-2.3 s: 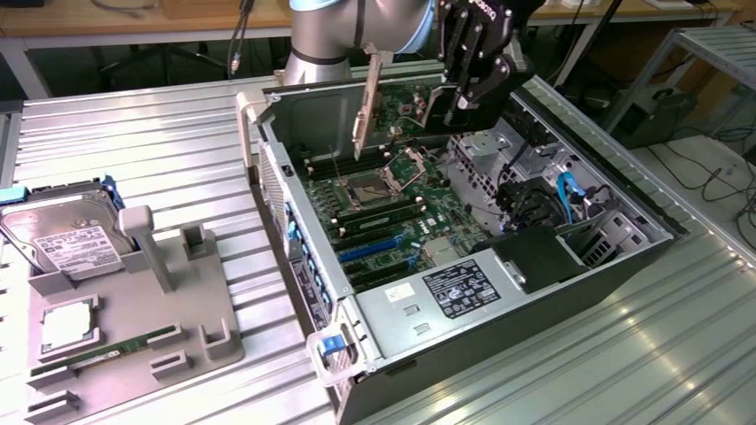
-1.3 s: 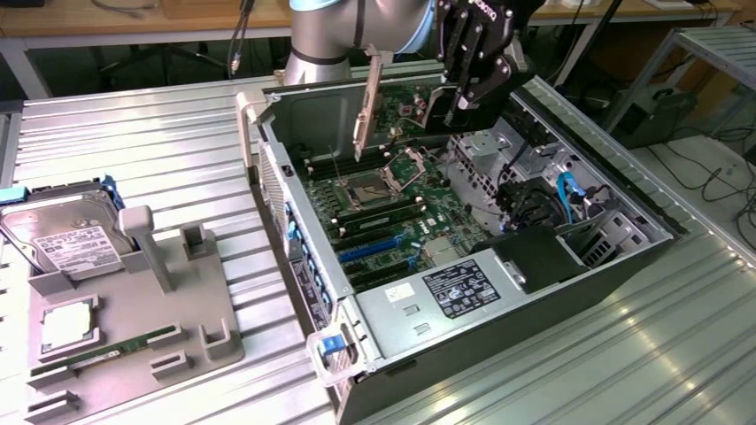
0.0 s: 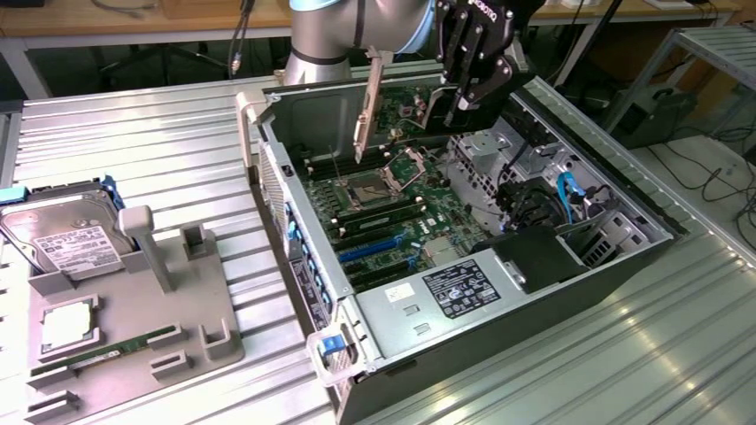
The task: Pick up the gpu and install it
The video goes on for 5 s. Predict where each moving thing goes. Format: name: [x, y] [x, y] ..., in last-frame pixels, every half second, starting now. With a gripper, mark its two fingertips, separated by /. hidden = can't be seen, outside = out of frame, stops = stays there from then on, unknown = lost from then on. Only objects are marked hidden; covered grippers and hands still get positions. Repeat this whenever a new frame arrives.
graphics card with metal bracket: [431, 107] [431, 109] [431, 111] [431, 115] [431, 118] [431, 120] [431, 121] [430, 123] [428, 129] [426, 137] [424, 145]
gripper: [446, 111]/[454, 121] [446, 112]/[454, 122] [445, 114]/[453, 124] [445, 117]/[453, 127] [445, 119]/[453, 129] [445, 120]/[453, 130] [444, 121]/[453, 131] [444, 124]/[452, 134] [443, 125]/[451, 136] [442, 127]/[450, 137] [440, 134]/[448, 144]

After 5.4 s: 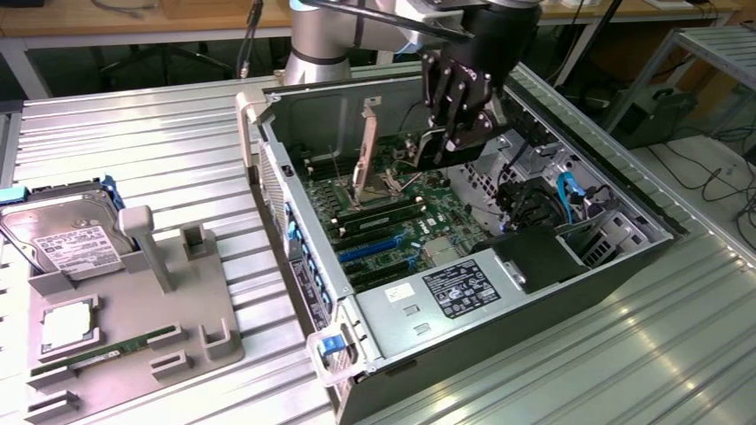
graphics card with metal bracket: [422, 151] [420, 158] [418, 164] [417, 165] [417, 166] [416, 169] [414, 171] [411, 175] [406, 181] [400, 188] [395, 195]
gripper: [436, 148]/[443, 158] [433, 156]/[440, 166] [432, 163]/[439, 173] [431, 163]/[438, 173] [431, 164]/[438, 174] [430, 166]/[437, 176] [428, 168]/[434, 178] [426, 173]/[433, 183] [414, 181]/[420, 191] [409, 188]/[416, 198] [408, 192]/[414, 202]

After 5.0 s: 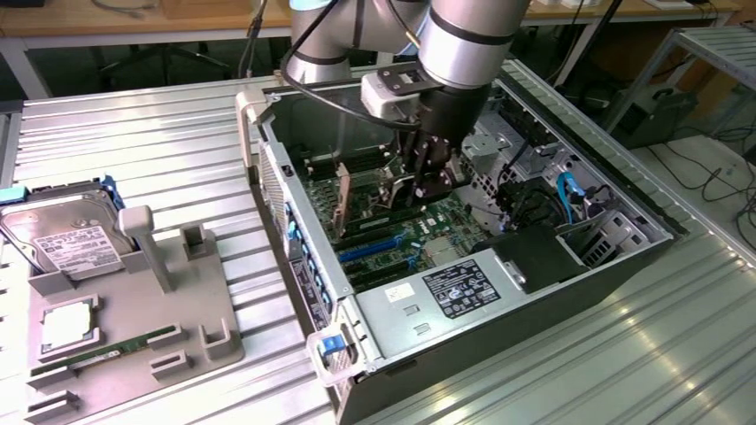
graphics card with metal bracket: [395, 195] [392, 198] [390, 202] [388, 205] [385, 207] [382, 210] [380, 213] [377, 216] [376, 218] stops
gripper: [408, 192]/[414, 202] [406, 194]/[413, 204] [404, 198]/[410, 208] [402, 202]/[408, 211] [400, 203]/[406, 213] [396, 207]/[402, 217] [395, 211]/[400, 221] stops

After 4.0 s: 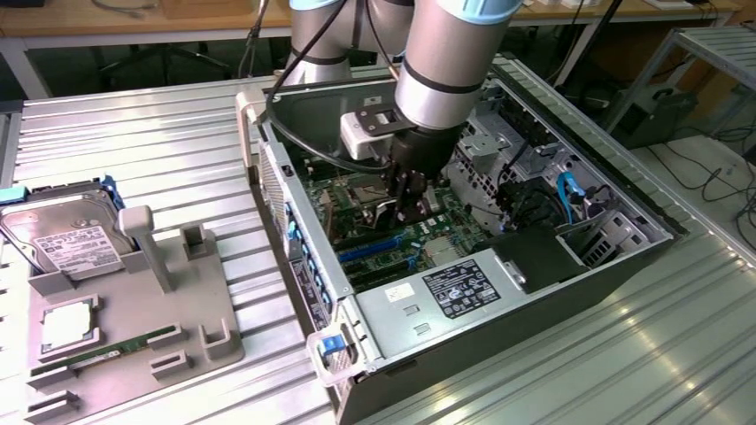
graphics card with metal bracket: [376, 218] [375, 220] [374, 222] [374, 224] [373, 226] [369, 231] stops
gripper: [392, 213]/[398, 223] [391, 214]/[397, 224] [390, 215]/[396, 225] [392, 219]/[397, 229] [389, 221]/[395, 231] [385, 226]/[391, 236] stops

